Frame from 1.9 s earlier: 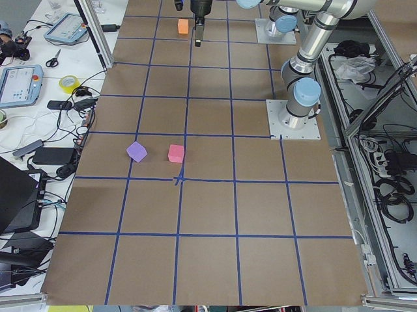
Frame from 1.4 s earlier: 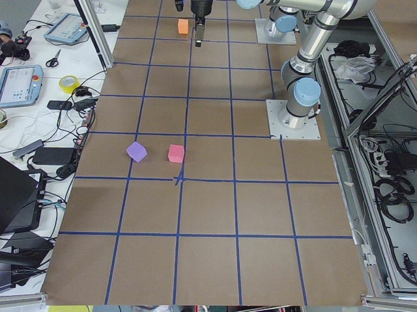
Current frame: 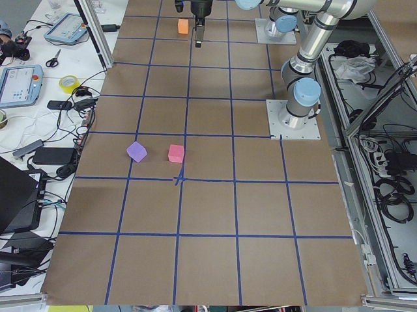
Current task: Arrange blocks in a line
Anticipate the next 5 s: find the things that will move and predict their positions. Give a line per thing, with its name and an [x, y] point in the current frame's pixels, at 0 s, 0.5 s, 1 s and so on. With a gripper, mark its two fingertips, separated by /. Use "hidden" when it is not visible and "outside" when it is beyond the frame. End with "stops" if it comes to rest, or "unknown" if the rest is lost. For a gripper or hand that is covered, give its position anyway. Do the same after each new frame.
robot's right gripper: outside outside outside outside [187, 2]/outside [179, 14]/[180, 5] [181, 22]/[182, 14] [182, 27]/[183, 19] [183, 30]/[184, 22] [182, 32]/[183, 26] [177, 28]/[178, 22]

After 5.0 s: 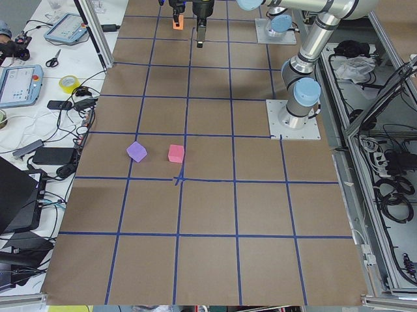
orange block: [178, 22] [172, 34] [167, 51] [168, 61] [169, 68] stops
robot's right gripper: [177, 28]/[178, 22] [170, 36]/[171, 31] [165, 56]/[167, 50] [166, 68]/[168, 62] [168, 73]/[170, 67] [167, 73]/[170, 64] [167, 51]/[171, 42] [173, 11]/[176, 2] outside outside outside

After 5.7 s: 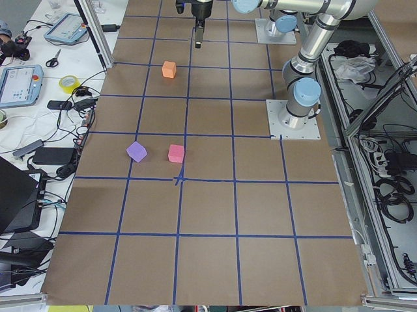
robot's left gripper: [198, 48]/[198, 35] [194, 48]/[194, 34] [182, 57]/[182, 42] [171, 60]/[171, 46] [171, 66]/[171, 53] [171, 68]/[173, 57] [169, 69]/[172, 58] [168, 73]/[171, 62] stops

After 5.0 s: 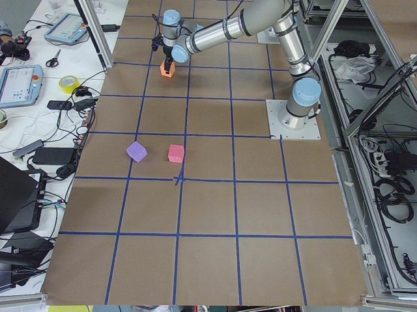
orange block: [167, 69] [160, 83] [152, 97] [147, 113] [148, 133] [151, 145] [155, 146] [157, 149] [159, 152] [161, 153] [162, 153]
robot's left gripper: [167, 74]/[171, 64] [166, 75]/[169, 69] [155, 90]/[157, 84] [148, 120]/[150, 112] [149, 143]/[152, 135] [152, 151]/[155, 142] [156, 150]/[159, 141] [160, 154]/[162, 144] [162, 156]/[164, 147] [163, 159]/[165, 145] [162, 140]/[166, 124]

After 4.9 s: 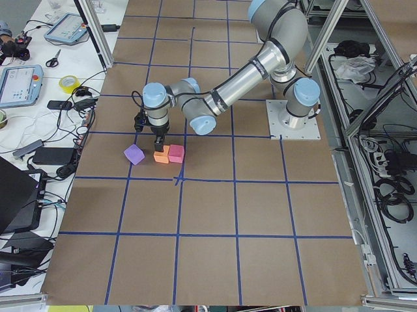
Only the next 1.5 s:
robot's left gripper: [161, 150]/[165, 134] [169, 97]/[173, 82] [195, 52]/[197, 41] [198, 42]/[199, 31]

